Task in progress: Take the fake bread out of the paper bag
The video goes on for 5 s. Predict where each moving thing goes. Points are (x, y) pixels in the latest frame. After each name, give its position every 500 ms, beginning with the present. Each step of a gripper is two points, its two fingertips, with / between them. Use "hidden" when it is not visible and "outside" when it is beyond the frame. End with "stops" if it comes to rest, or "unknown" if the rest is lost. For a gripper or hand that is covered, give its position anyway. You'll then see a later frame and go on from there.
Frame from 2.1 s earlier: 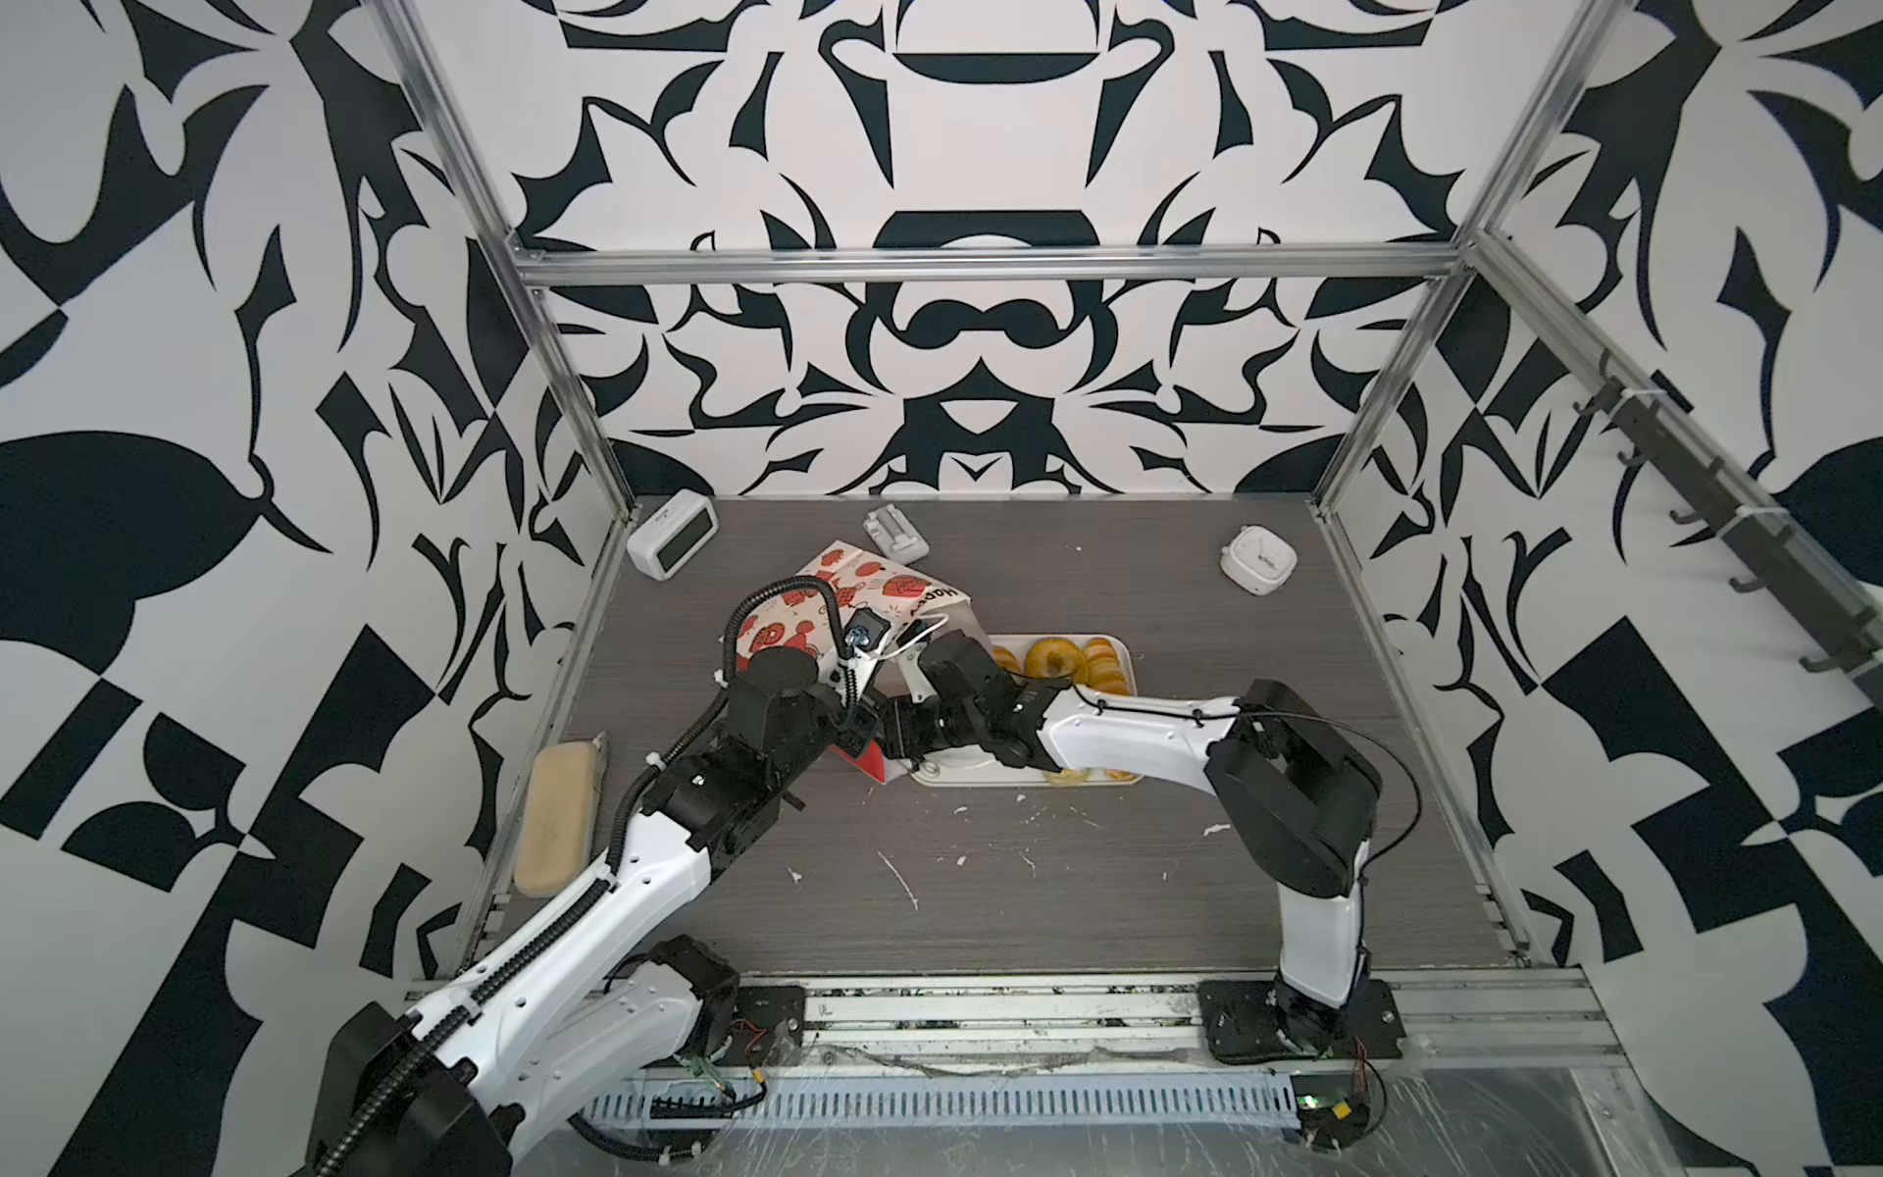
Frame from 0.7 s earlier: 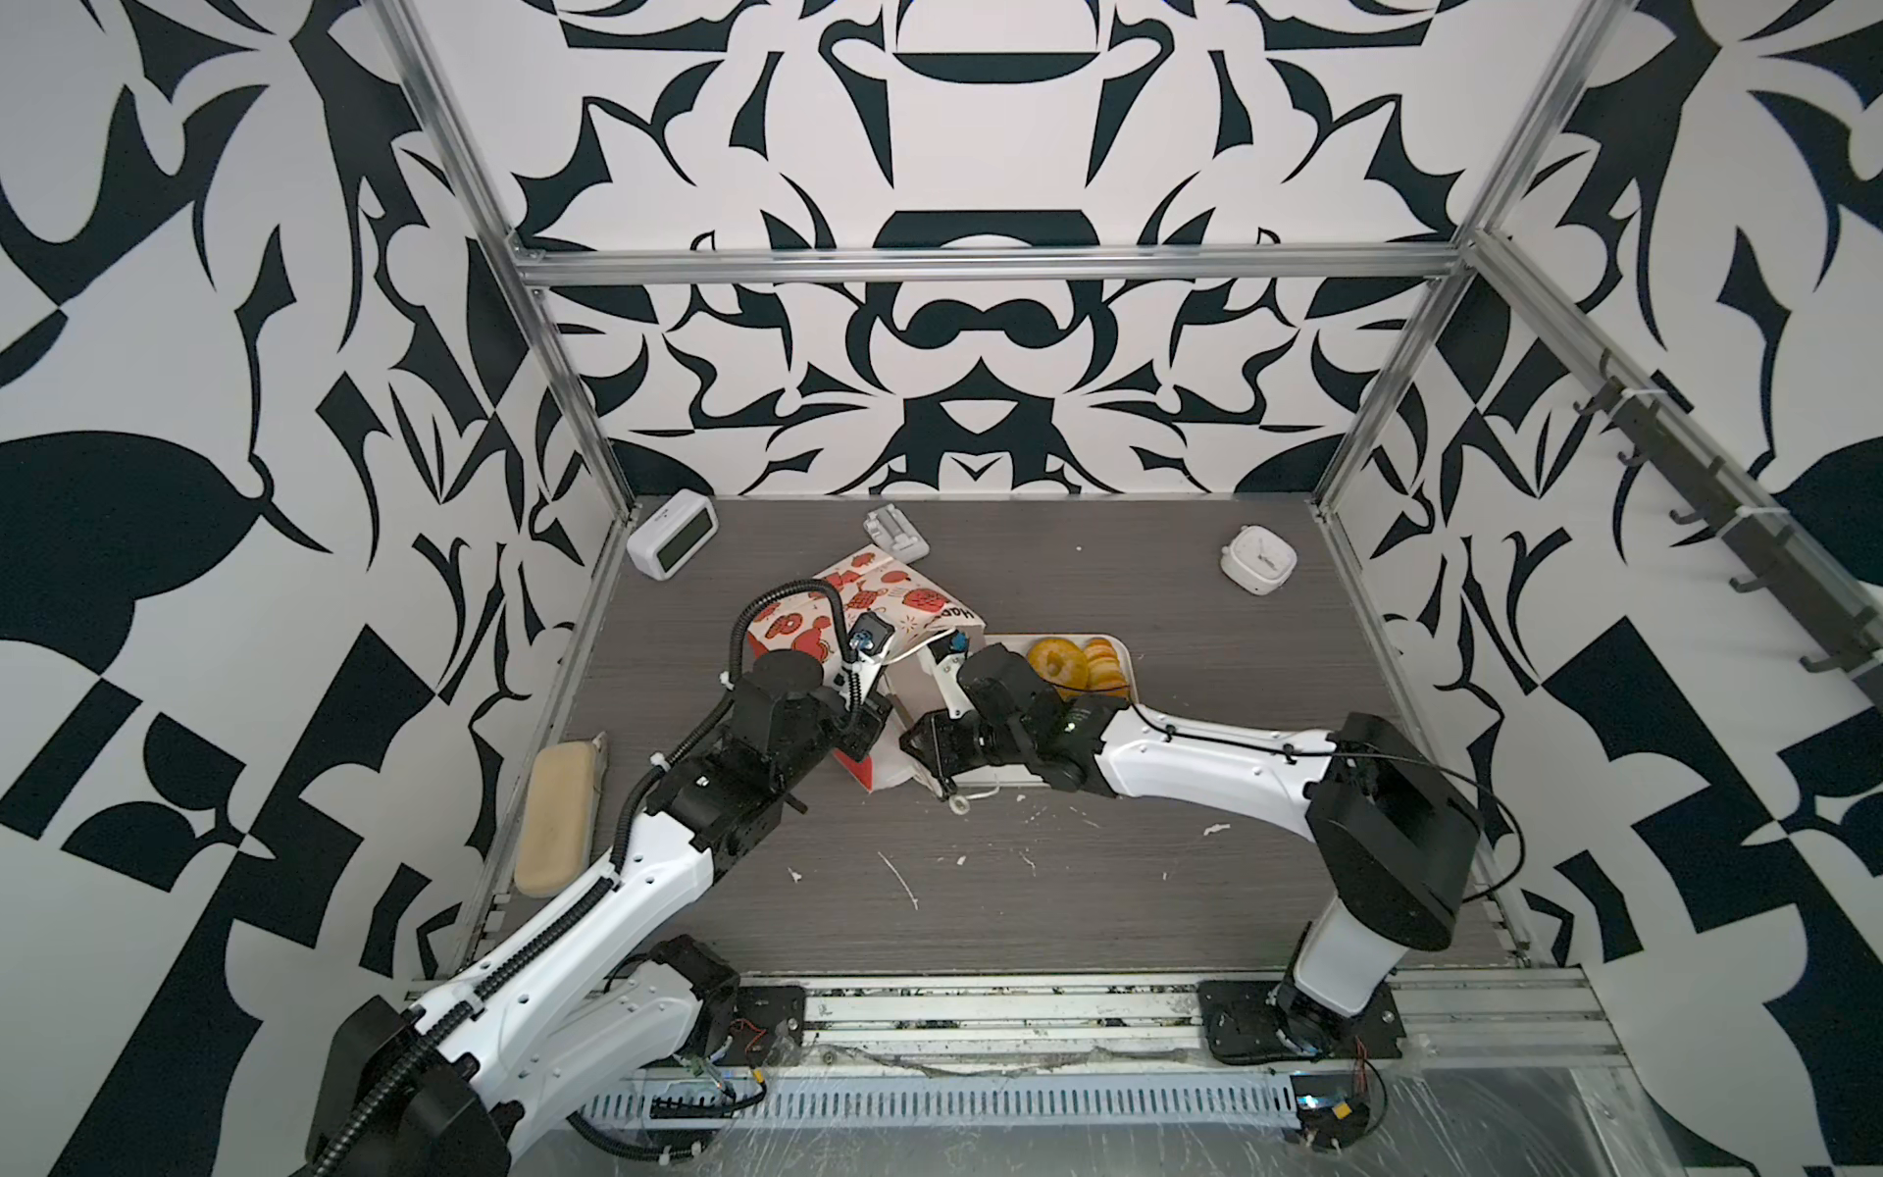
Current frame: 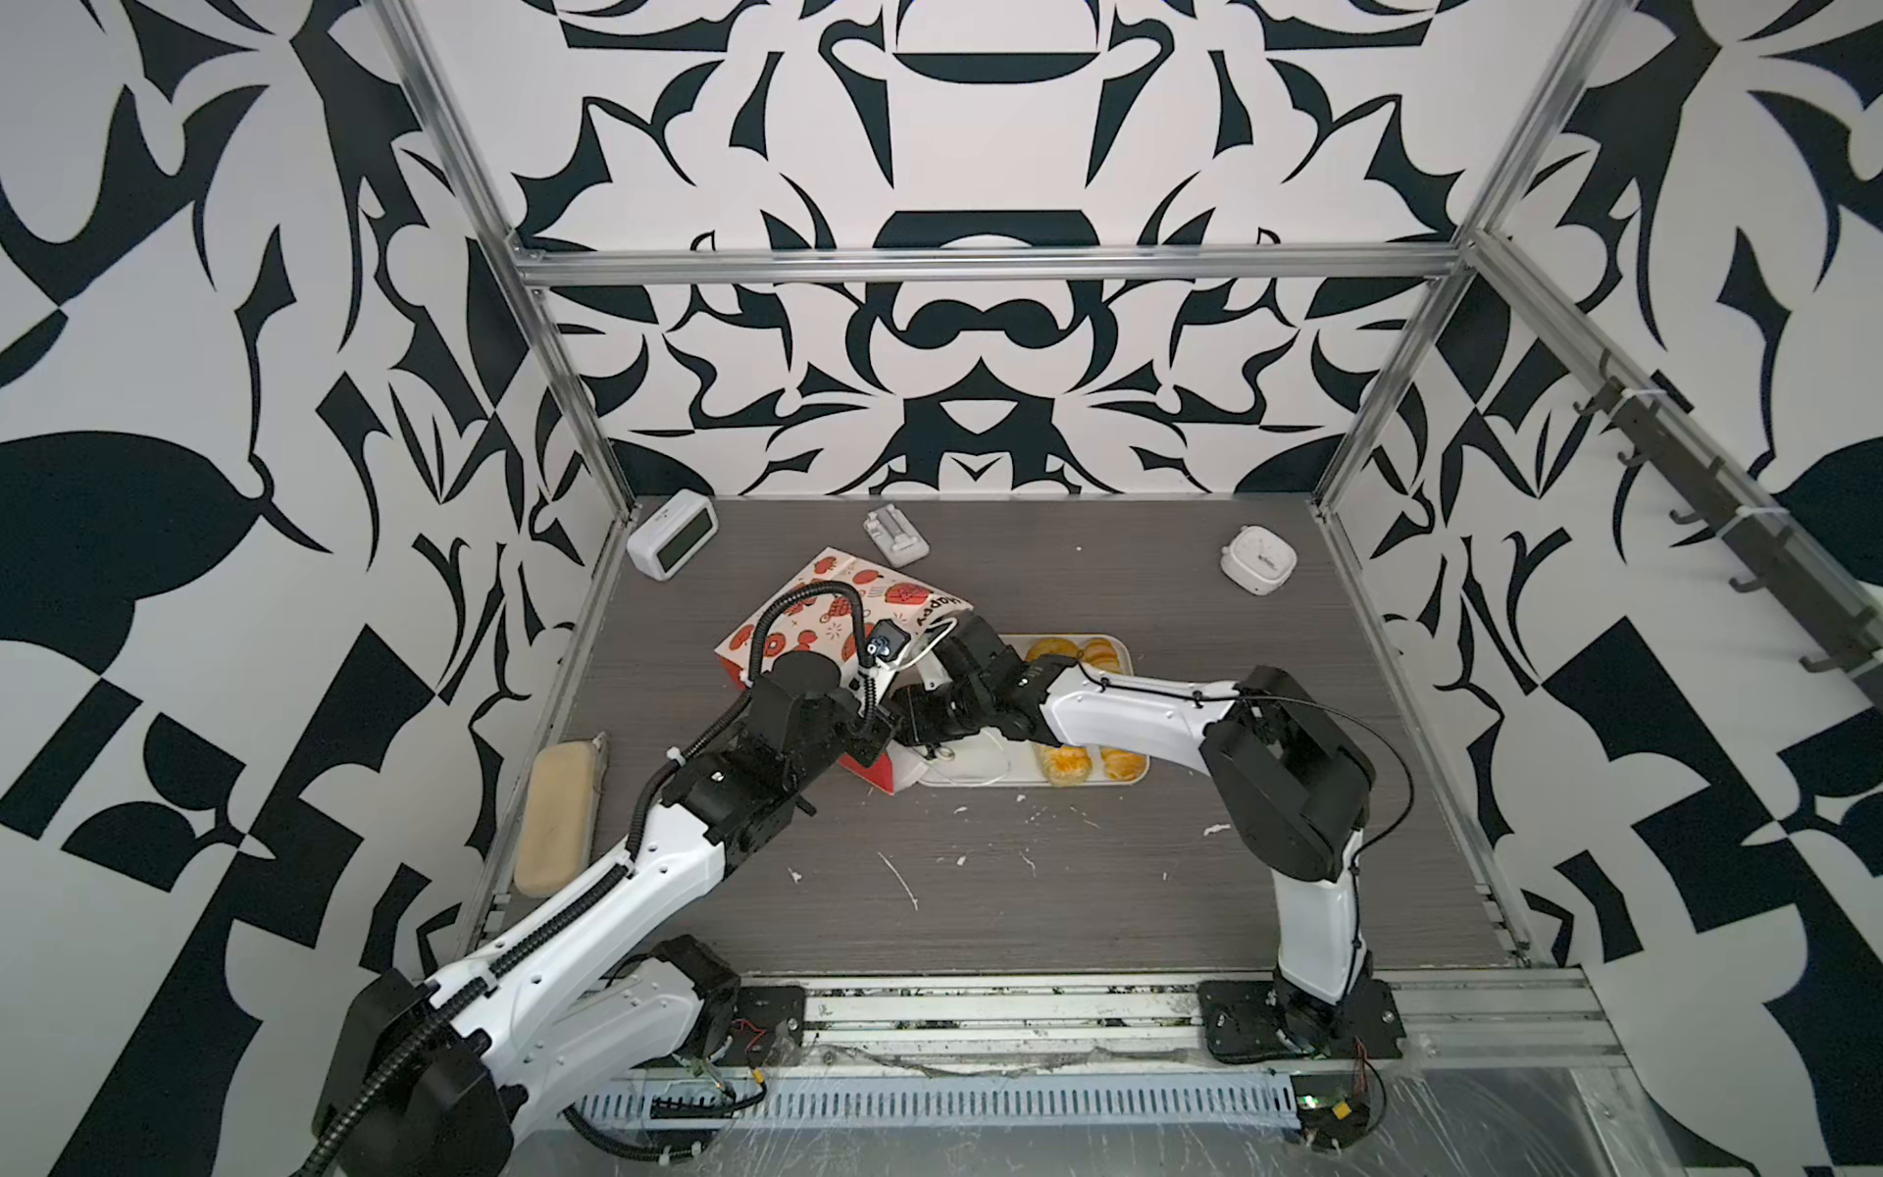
red and white paper bag: (844, 650) (842, 644) (842, 636) (842, 636) (853, 647) (853, 645) (848, 645) (854, 629) (859, 612) (854, 610) (867, 626)
white-tipped kitchen tongs: (877, 683) (871, 674) (862, 665) (862, 665) (883, 685) (883, 682) (876, 671) (893, 647) (909, 624) stops
robot's left gripper: (894, 673)/(896, 674) (895, 674)/(898, 676) (892, 671)/(893, 673) (886, 671)/(888, 673) (888, 675)/(890, 677) (890, 675)/(892, 677) (890, 667)/(892, 669) (906, 644)/(908, 646) (916, 633)/(918, 635) (929, 611)/(930, 613) (912, 627)/(913, 629)
robot's right gripper: (876, 727)/(899, 724) (856, 709)/(877, 713) (845, 708)/(863, 713) (843, 707)/(853, 710) (882, 721)/(890, 724) (897, 732)/(906, 734) (867, 696)/(875, 699) (845, 674)/(853, 677) (830, 660)/(838, 662) (818, 659)/(823, 664) (847, 666)/(853, 671)

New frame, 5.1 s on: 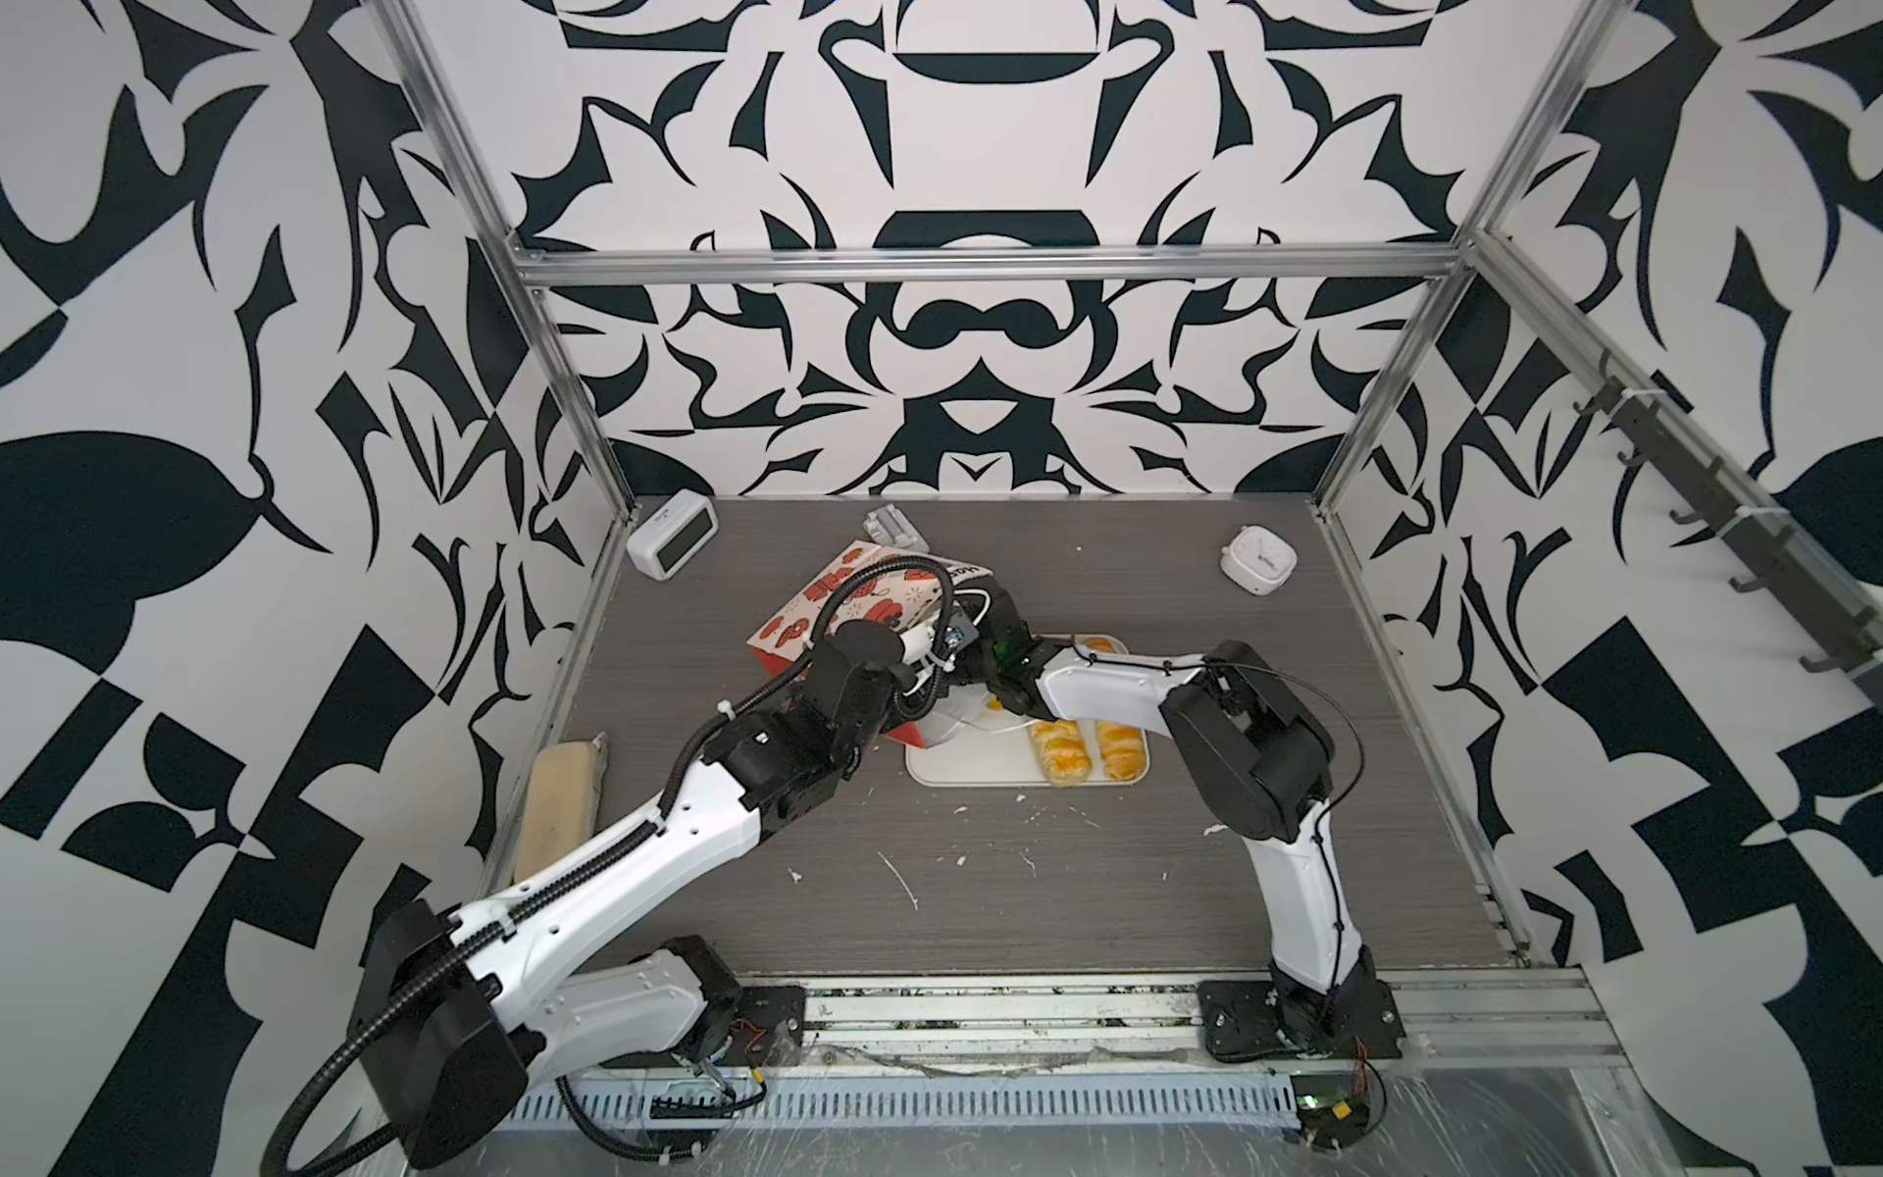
white-tipped kitchen tongs: (918, 630) (898, 665) (895, 673) (894, 672) (893, 674) (892, 676) (893, 676) (894, 674) (894, 671) (896, 660) (897, 650)
robot's left gripper: (904, 631)/(906, 634) (893, 678)/(895, 679) (888, 680)/(890, 681) (891, 686)/(893, 688) (890, 694)/(892, 696) (892, 700)/(893, 701) (892, 701)/(894, 703) (903, 678)/(905, 679) (909, 671)/(911, 673) stops
robot's right gripper: (853, 667)/(861, 671) (876, 703)/(885, 706) (884, 707)/(893, 710) (881, 705)/(890, 710) (892, 726)/(905, 736) (885, 705)/(897, 717) (876, 695)/(888, 708) (877, 697)/(889, 711) (872, 693)/(884, 706) (861, 683)/(874, 696) (849, 680)/(862, 692)

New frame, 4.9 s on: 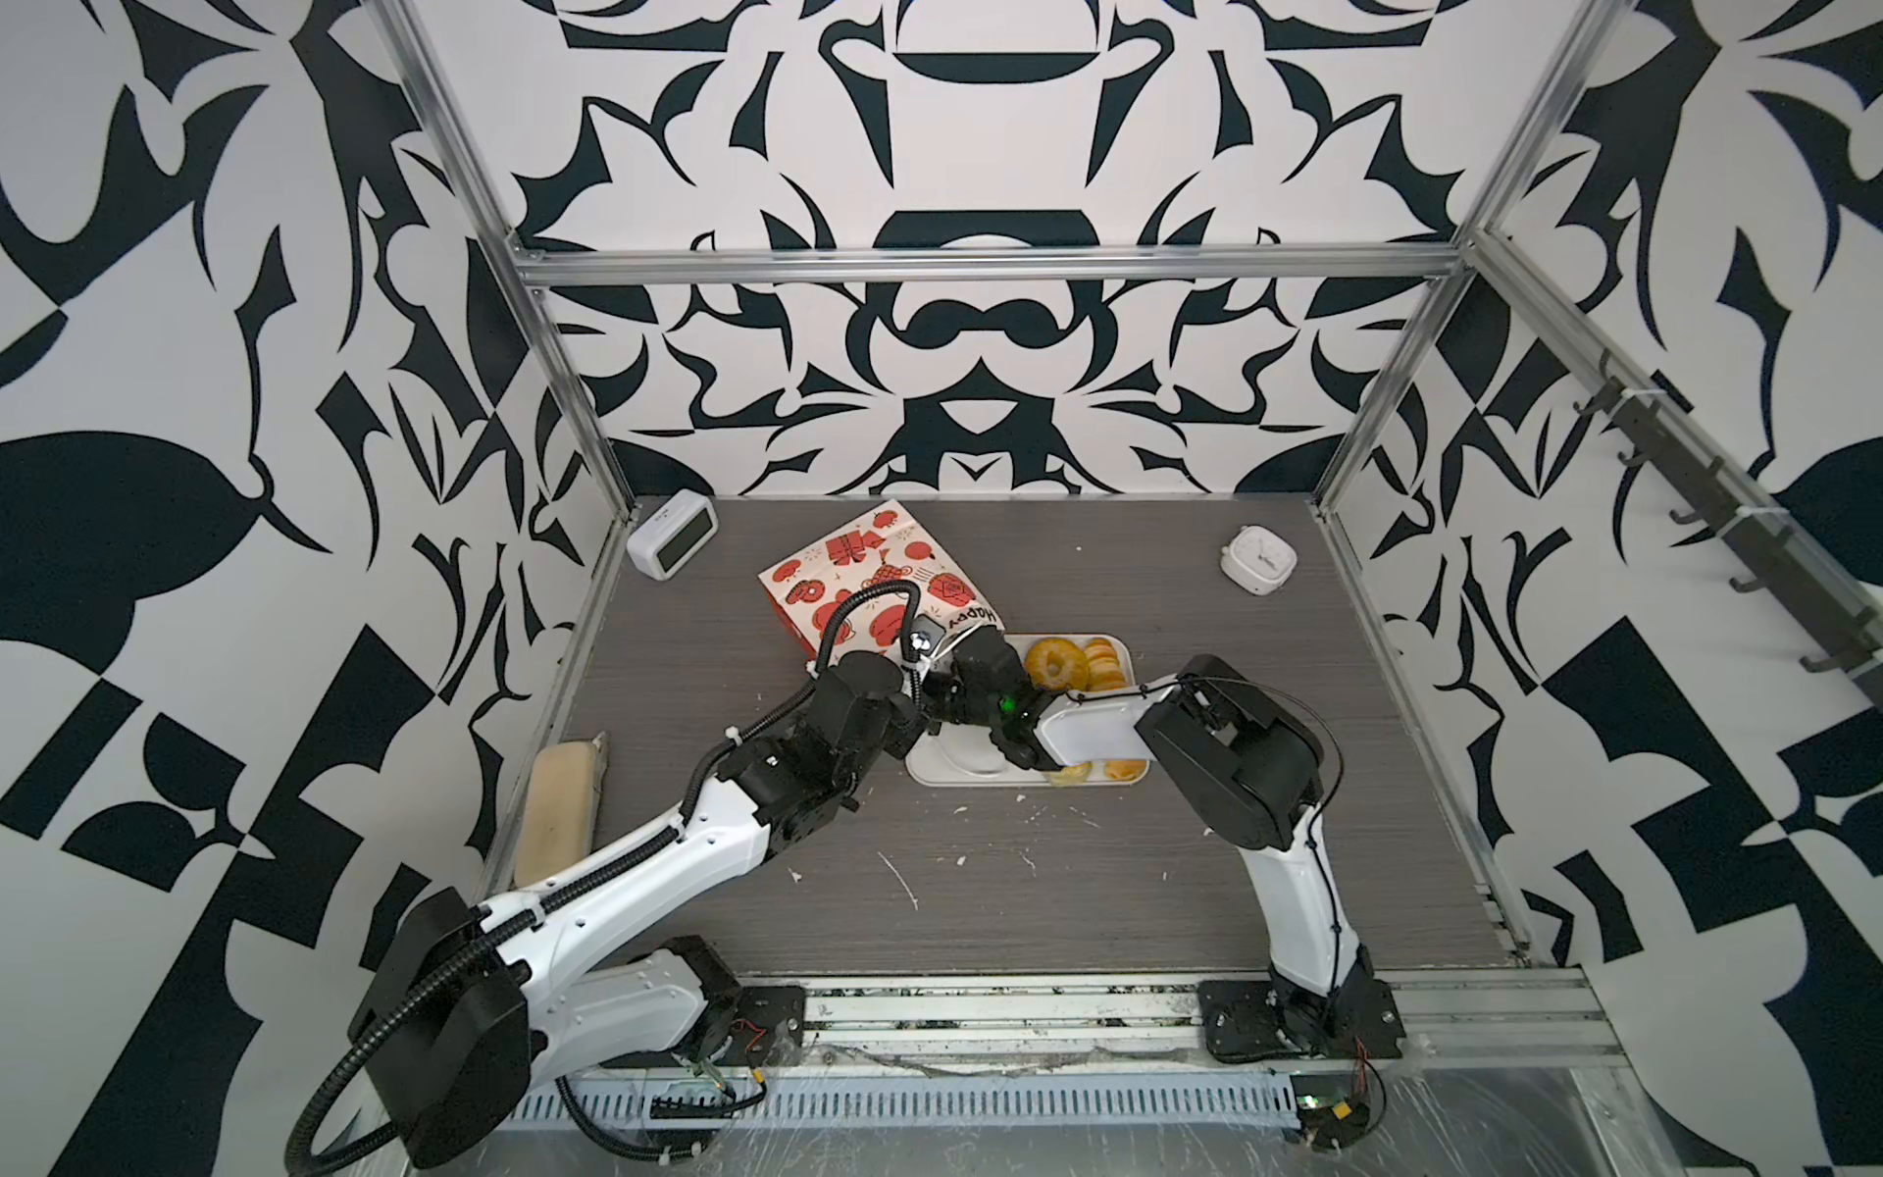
robot's right gripper: (852, 680)/(865, 692) (846, 681)/(859, 693) (855, 682)/(864, 691) (878, 700)/(885, 708) (894, 706)/(900, 713) (906, 707)/(911, 714) (909, 718)/(915, 724) (905, 715)/(916, 725) (901, 709)/(913, 720) (889, 698)/(901, 707) (878, 707)/(891, 716)

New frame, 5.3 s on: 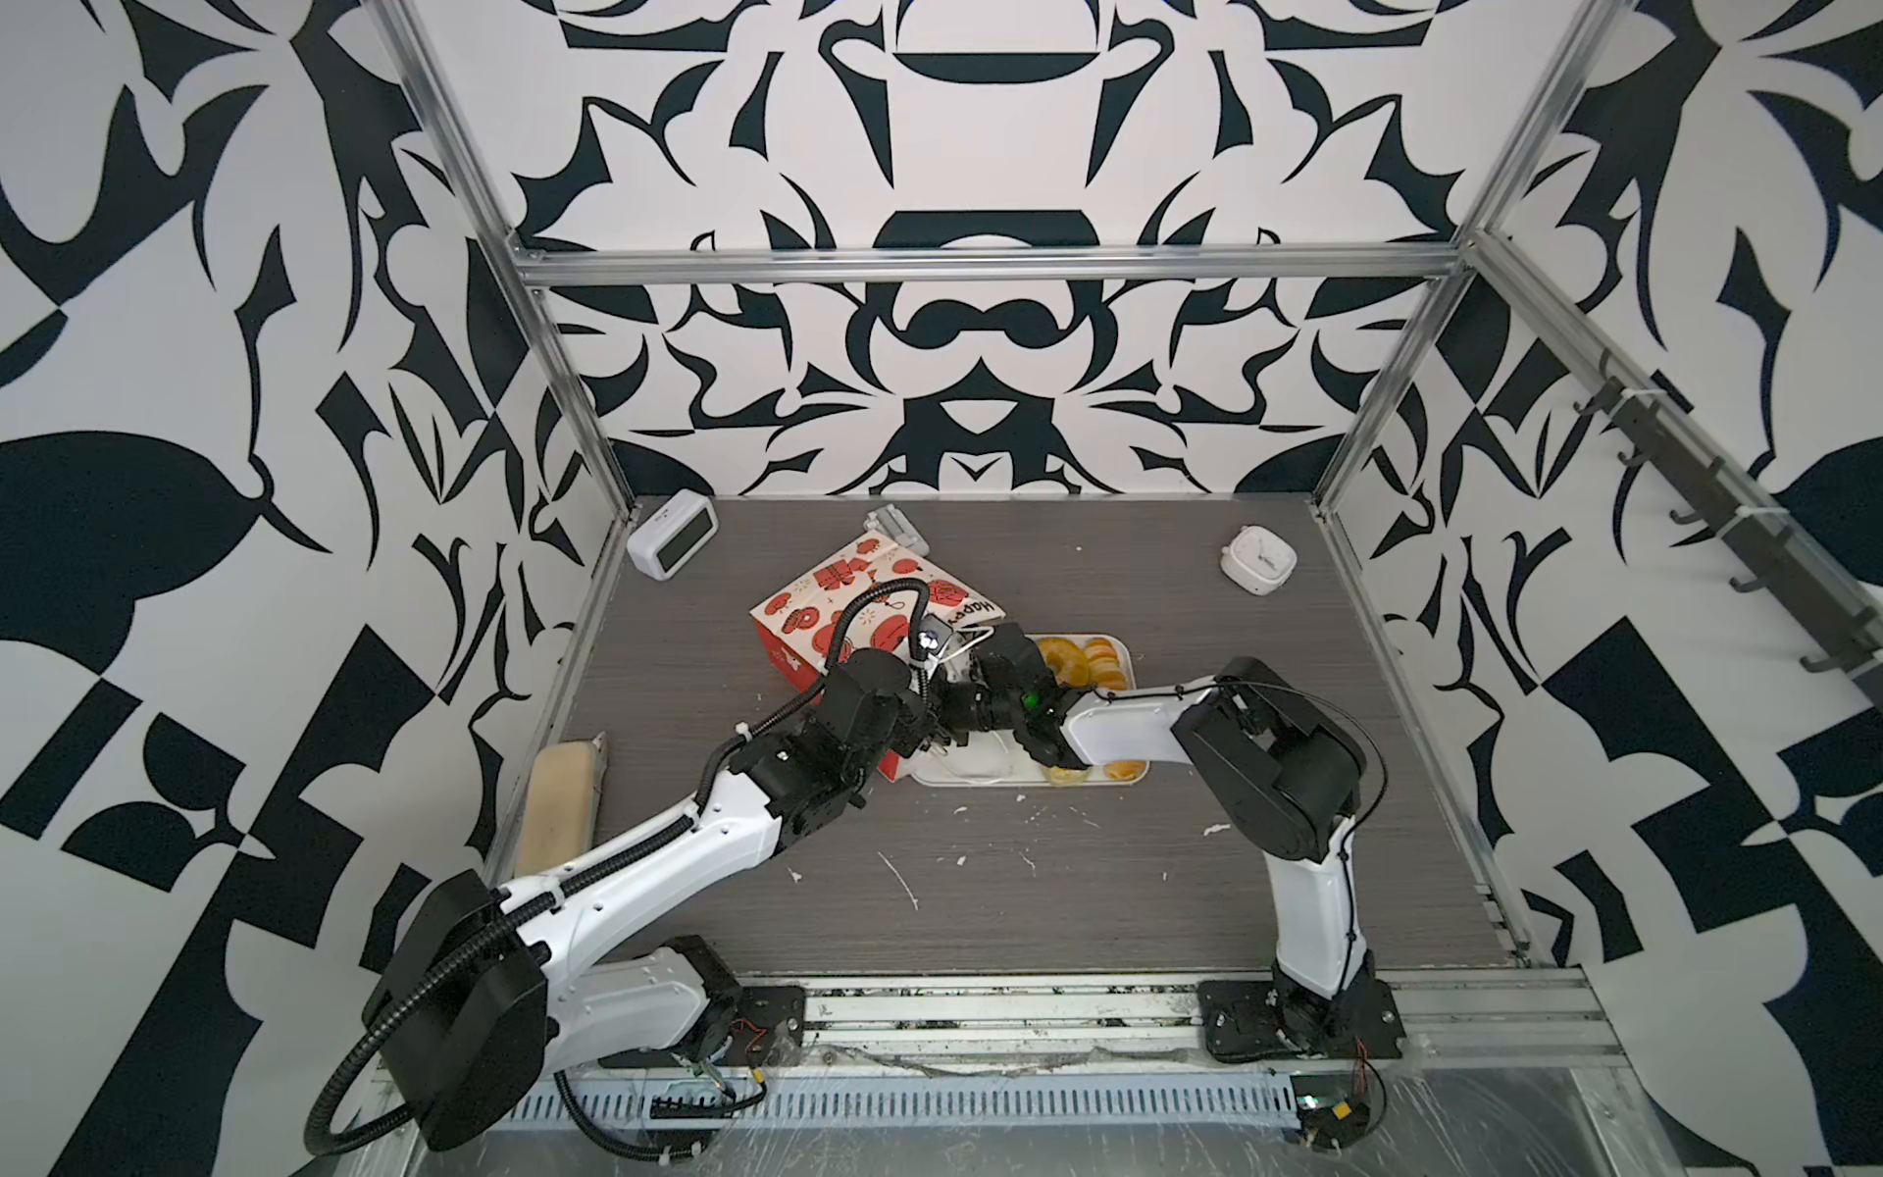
robot's right gripper: (873, 705)/(886, 715) (867, 696)/(879, 706) (875, 692)/(881, 698) (906, 705)/(912, 711) (916, 715)/(922, 721) (921, 711)/(931, 721) (918, 701)/(929, 712) (912, 692)/(924, 704) (907, 682)/(918, 693) (898, 675)/(910, 687) (897, 674)/(905, 682)

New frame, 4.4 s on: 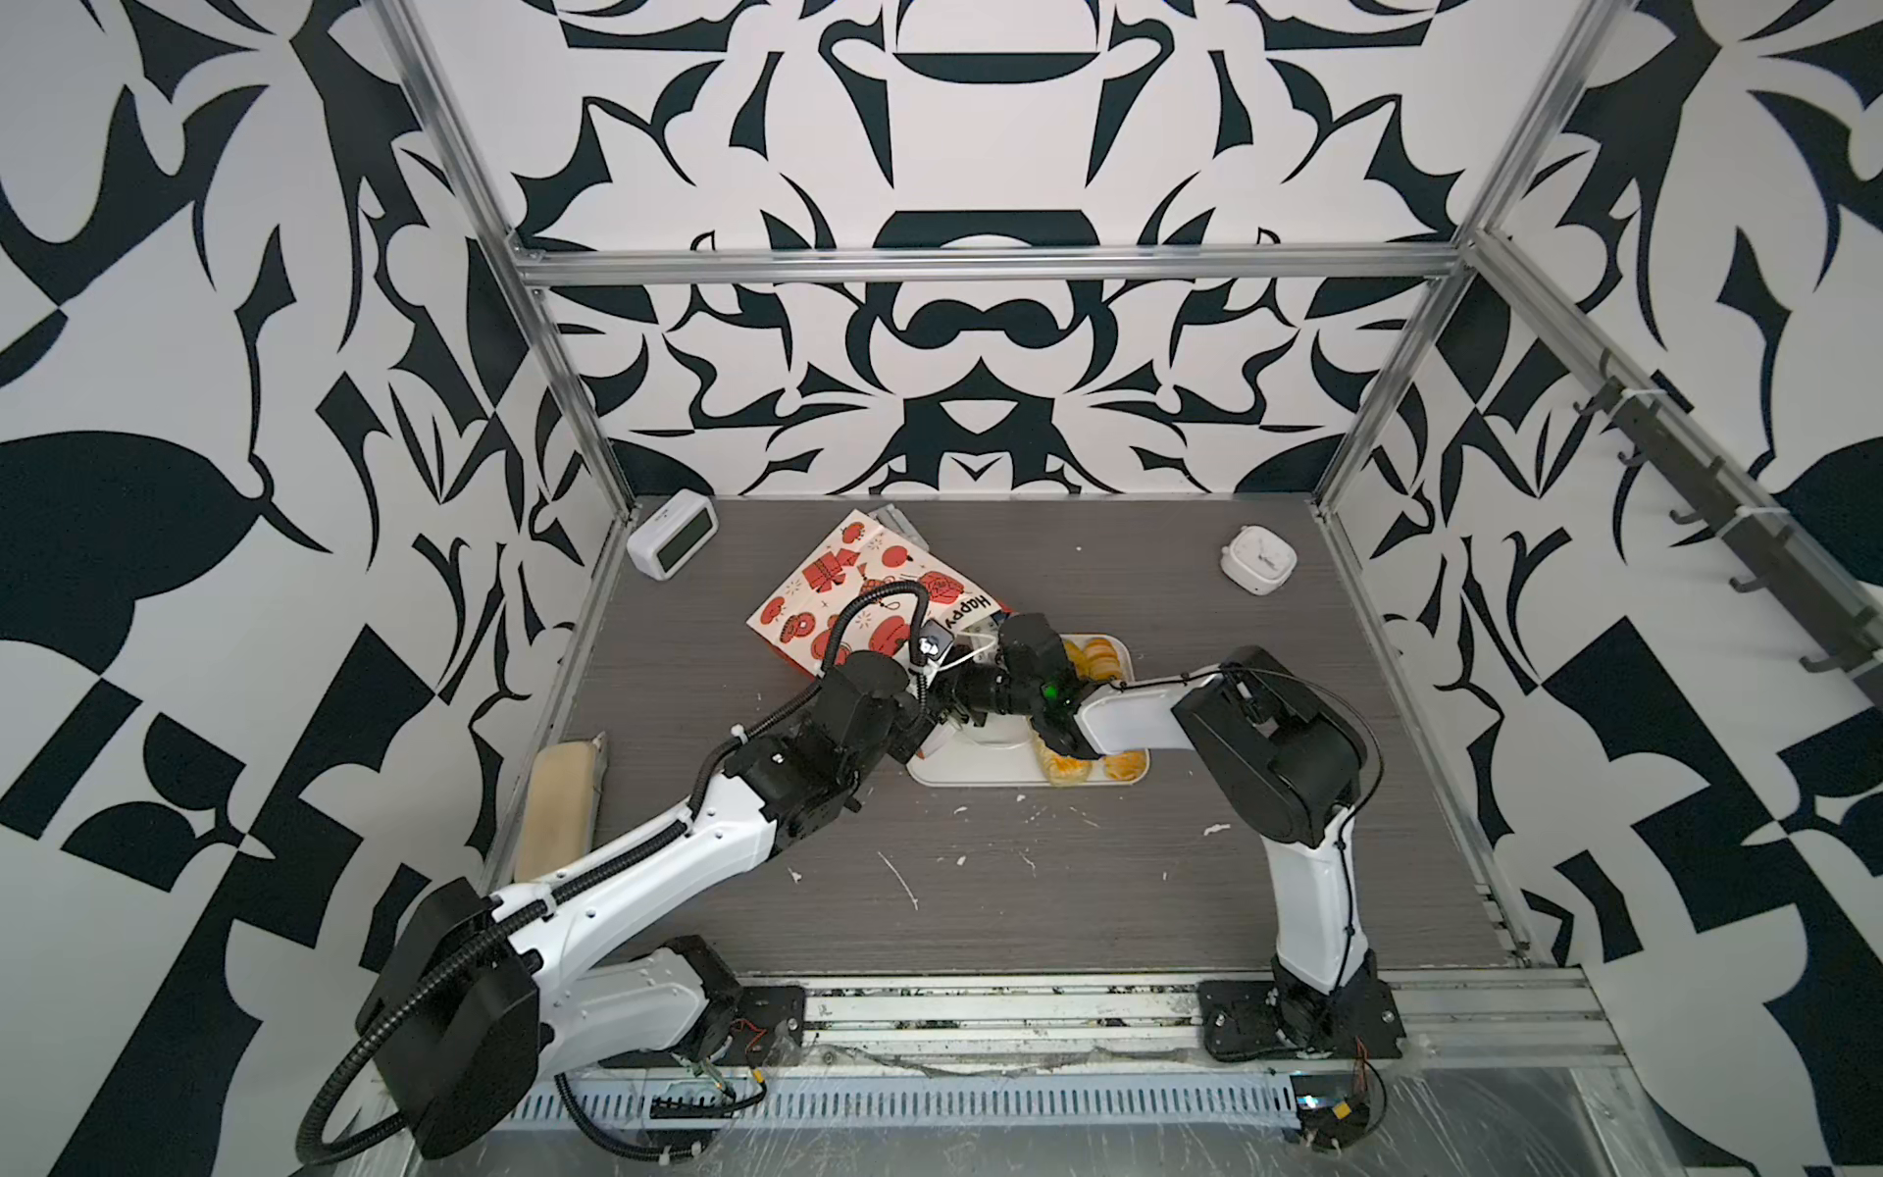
red and white paper bag: (871, 615) (868, 615) (870, 618) (879, 629) (877, 624) (877, 624) (876, 624) (868, 626) (853, 626) (840, 603) (842, 571)
yellow oval fake bread: hidden hidden hidden hidden hidden hidden hidden (968, 689) (1001, 697) (1024, 687) (1019, 697)
white-tipped kitchen tongs: (903, 662) (900, 659) (903, 661) (913, 671) (923, 677) (947, 696) (989, 727) (1044, 766) (1094, 784) (1122, 767) (1110, 742)
robot's left gripper: (918, 672)/(920, 673) (917, 673)/(919, 674) (915, 674)/(917, 676) (913, 676)/(915, 678) (913, 679)/(915, 681) (910, 686)/(912, 687) (910, 681)/(912, 683) (900, 677)/(902, 678) (887, 668)/(889, 669) (860, 615)/(863, 616) (805, 575)/(808, 575)
robot's right gripper: (899, 674)/(911, 686) (896, 673)/(906, 683) (899, 675)/(906, 683) (919, 695)/(925, 703) (932, 698)/(937, 706) (958, 711)/(963, 719) (997, 745)/(1004, 753) (1042, 773)/(1051, 779) (1090, 800)/(1100, 804) (1127, 794)/(1140, 795) (1104, 756)/(1121, 755)

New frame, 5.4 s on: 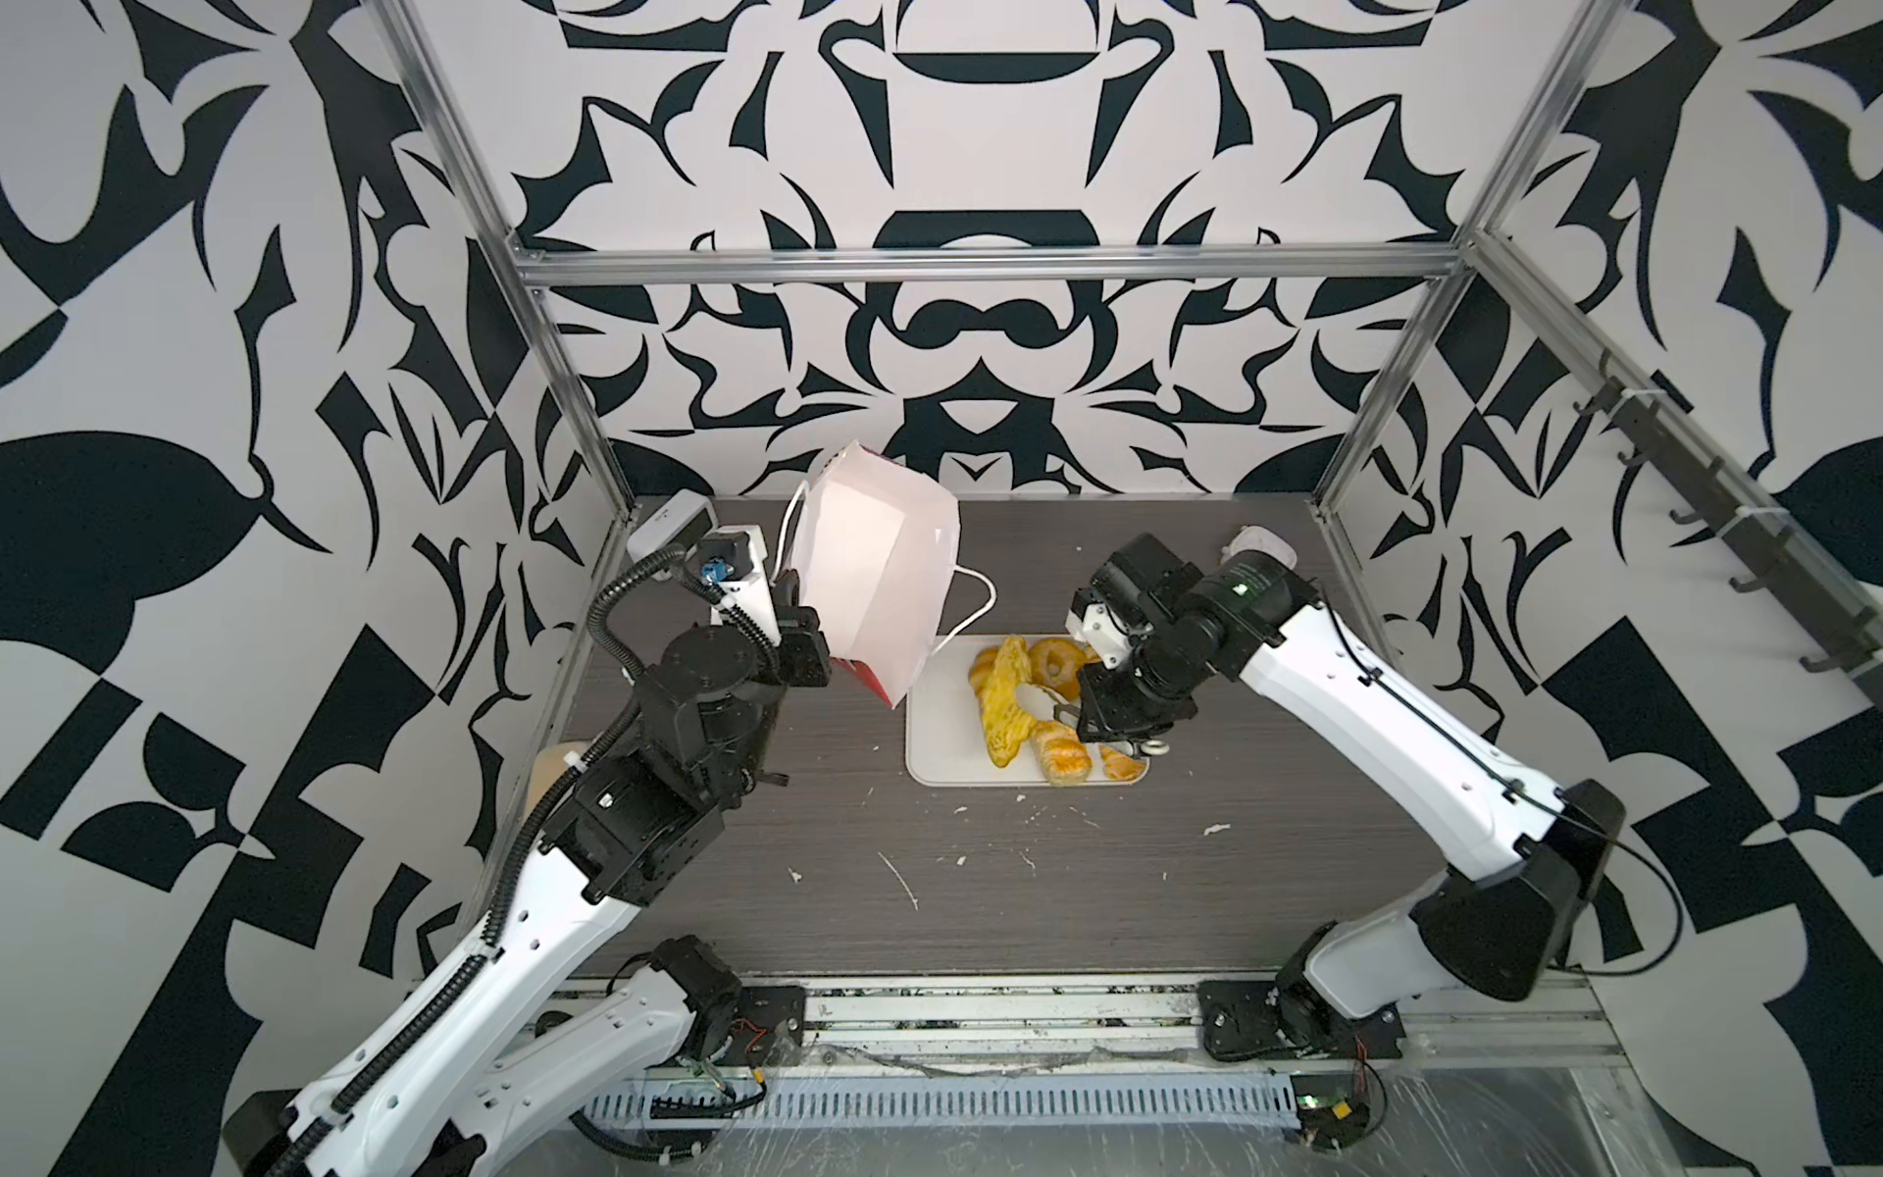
red and white paper bag: (868, 571) (850, 597) (796, 610) (783, 612) (791, 612) (780, 615) stops
yellow oval fake bread: (1006, 703) (997, 709) (970, 694) (961, 694) hidden hidden hidden hidden hidden (965, 724) (965, 724)
white-tipped kitchen tongs: (1089, 718) (1065, 715) (1023, 703) (1000, 707) (992, 718) (983, 733) (987, 733) (992, 755) (995, 784) (980, 807) (962, 833)
robot's left gripper: (791, 575)/(795, 575) (789, 607)/(791, 607) (761, 615)/(763, 614) (733, 612)/(736, 611) stops
robot's right gripper: (1081, 736)/(1098, 733) (1060, 731)/(1077, 724) (1017, 713)/(1033, 704) (1003, 710)/(1019, 699) (1001, 733)/(1016, 722) (987, 740)/(1003, 729) (997, 722)/(1012, 710) (1015, 740)/(1030, 727) (1030, 776)/(1042, 762) (1016, 793)/(1028, 779) (986, 824)/(999, 811)

